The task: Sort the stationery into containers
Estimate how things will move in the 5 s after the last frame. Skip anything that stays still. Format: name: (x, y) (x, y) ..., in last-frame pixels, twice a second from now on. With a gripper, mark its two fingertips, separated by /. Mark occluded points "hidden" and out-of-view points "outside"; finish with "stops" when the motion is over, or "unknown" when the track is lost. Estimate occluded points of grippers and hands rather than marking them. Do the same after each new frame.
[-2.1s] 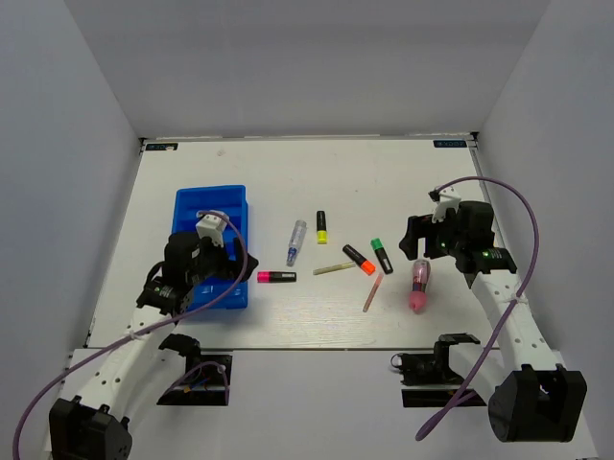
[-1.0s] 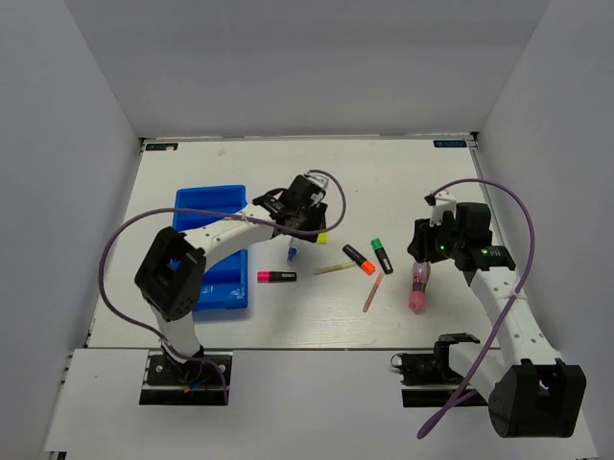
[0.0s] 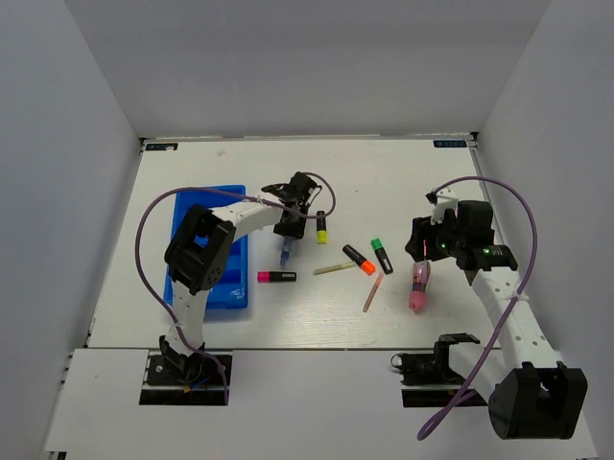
clear bottle with blue cap: (289, 242) (291, 213) (228, 195) (211, 194) (208, 200) (208, 206) hidden (208, 207) stops
tube with pink cap: (419, 286) (419, 286) (419, 286) (419, 286) (419, 286) (419, 286) (419, 286) (419, 286) (420, 286) (396, 245) (338, 203)
robot's left gripper: (286, 235)/(296, 237) (287, 204)/(297, 204) (209, 193)/(216, 184) (184, 196)/(187, 186) (192, 204)/(195, 194) (193, 210)/(200, 189) (232, 199)/(255, 189) (241, 254)/(270, 260) (238, 256)/(267, 263) (235, 252)/(261, 259) (216, 239)/(238, 242)
robot's right gripper: (407, 247)/(425, 242) (415, 245)/(420, 244) (415, 245)/(419, 244) (414, 245)/(420, 244) (412, 246)/(421, 244) (405, 249)/(424, 244) (409, 255)/(427, 253) (413, 273)/(438, 274) (410, 279)/(431, 280) (400, 274)/(416, 272) (328, 189)/(333, 177)

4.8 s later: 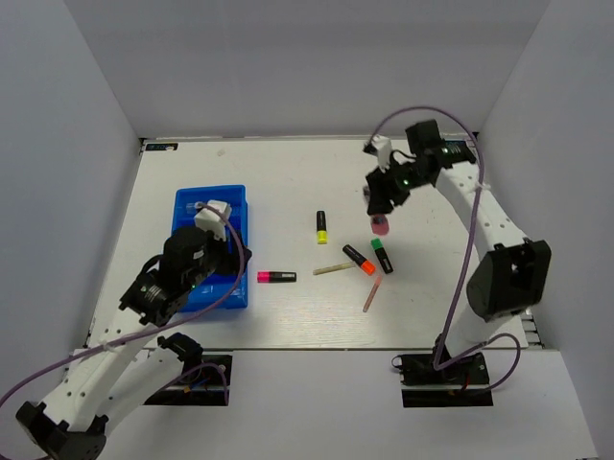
tube with pink cap: (376, 210) (286, 194) (239, 182) (217, 206) (222, 218) (218, 227) (217, 232) (218, 231) hidden hidden hidden
robot's left gripper: (228, 247)/(250, 251) (211, 235)/(234, 238) (209, 238)/(232, 241) (211, 241)/(234, 245) (208, 246)/(231, 250) (209, 252)/(232, 255) (225, 251)/(225, 251) (261, 267)/(281, 283) (279, 270)/(286, 288) (276, 267)/(281, 280) (274, 270)/(277, 278)
robot's right gripper: (367, 212)/(376, 203) (284, 199)/(287, 186) (232, 183)/(236, 170) (211, 210)/(212, 198) (218, 223)/(220, 210) (214, 233)/(216, 211) (227, 194)/(227, 194) (355, 219)/(356, 218) (368, 268)/(376, 253) (368, 268)/(376, 253) (369, 269)/(379, 248)

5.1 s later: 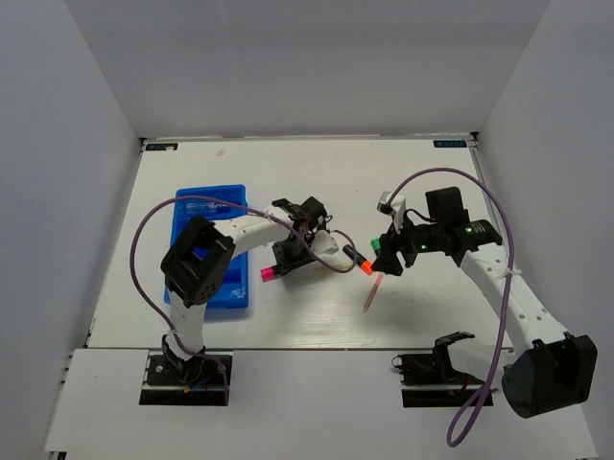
pink highlighter: (280, 270) (260, 234) (218, 251) (219, 259) (221, 263) (221, 263) (221, 263) (221, 263) hidden hidden hidden
green highlighter: (382, 256) (382, 256) (382, 256) (382, 256) (382, 256) (382, 256) (382, 256) (385, 255) (395, 253) (405, 237) (410, 229)
robot's left gripper: (282, 266)/(284, 274) (259, 226)/(263, 235) (220, 245)/(223, 254) (215, 239)/(226, 258) (246, 214)/(251, 219) (287, 214)/(306, 214) (300, 213)/(319, 210) (303, 224)/(322, 221) (318, 222)/(337, 223) (310, 228)/(325, 230) (311, 229)/(319, 231)
robot's right gripper: (371, 266)/(379, 251) (375, 259)/(375, 259) (374, 263)/(377, 258) (372, 269)/(380, 252) (378, 254)/(384, 249) (380, 245)/(393, 239) (375, 249)/(387, 242) (378, 251)/(385, 248) (389, 247)/(396, 244) (398, 231)/(406, 229) (404, 222)/(411, 221)

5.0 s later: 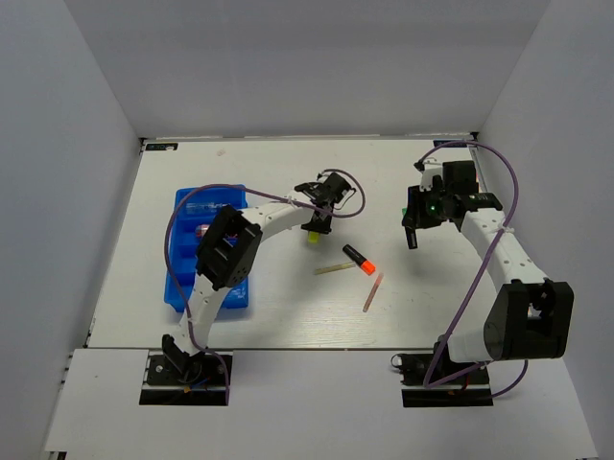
yellow highlighter: (316, 226) hidden hidden hidden hidden (220, 266) stops
green highlighter: (410, 229) (405, 232) (402, 232) (394, 236) (383, 240) (359, 231) (259, 227) (216, 236) (217, 253) (218, 264) (218, 264)
robot's left gripper: (311, 229)/(319, 231) (265, 212)/(273, 217) (211, 244)/(218, 249) (215, 257)/(221, 262) (208, 251)/(216, 258) (199, 241)/(216, 250) (171, 231)/(201, 225) (172, 240)/(200, 231) (178, 244)/(207, 237) (205, 240)/(205, 240) (256, 241)/(258, 241)
robot's right gripper: (404, 222)/(411, 221) (399, 225)/(406, 224) (397, 226)/(404, 224) (386, 230)/(392, 228) (376, 234)/(381, 231) (350, 224)/(353, 220) (250, 232)/(252, 226) (205, 234)/(207, 228) (207, 249)/(209, 240) (208, 237)/(208, 237) (301, 202)/(314, 191)

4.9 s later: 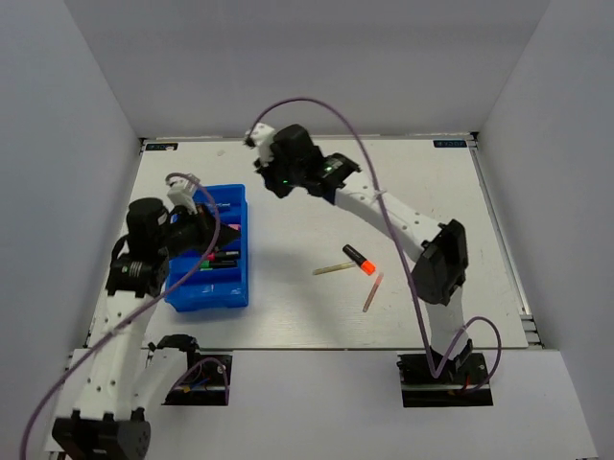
orange highlighter: (359, 260) (359, 260) (359, 260) (359, 260) (359, 260) (357, 258) (314, 228) (246, 236) hidden (222, 251) hidden
robot's left gripper: (240, 233)/(240, 233) (294, 265)/(308, 275) (274, 278)/(293, 298) (262, 289)/(282, 309) (257, 293)/(278, 313) (253, 295)/(274, 314) (249, 283)/(271, 303) (247, 270)/(269, 290) (251, 267)/(274, 286) (250, 266)/(273, 286) (264, 275)/(264, 275)
robot's right gripper: (267, 187)/(270, 184) (364, 256)/(375, 247) (353, 255)/(365, 246) (346, 253)/(358, 245) (345, 255)/(356, 246) (349, 250)/(353, 247) (304, 212)/(308, 208) (229, 231)/(230, 228) (200, 235)/(200, 231) (201, 253)/(200, 241) (208, 228)/(208, 228)

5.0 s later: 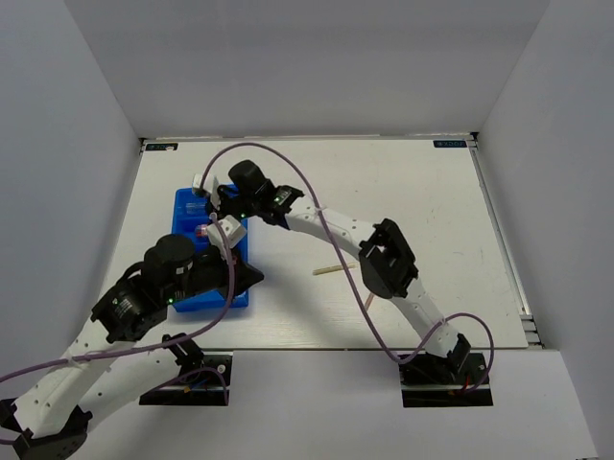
thin pale yellow pen: (334, 268) (334, 268) (334, 268) (334, 268) (333, 267) hidden hidden (220, 272) (226, 285) (225, 287) hidden
robot's left gripper: (264, 275)/(264, 275) (281, 268)/(295, 285) (321, 255)/(330, 276) (323, 261)/(329, 277) (326, 267)/(327, 270) (318, 258)/(319, 260) (235, 250)/(236, 252) (209, 278)/(210, 279) (204, 271)/(214, 283) (218, 260)/(219, 261) (224, 274)/(250, 288)
robot's right gripper: (208, 228)/(208, 228) (350, 216)/(358, 211) (384, 251)/(384, 251) (391, 248)/(391, 248) (392, 247)/(392, 247) (385, 252)/(401, 243) (385, 254)/(401, 244) (384, 254)/(402, 244) (382, 260)/(401, 248) (384, 283)/(387, 272) (385, 295)/(376, 280)

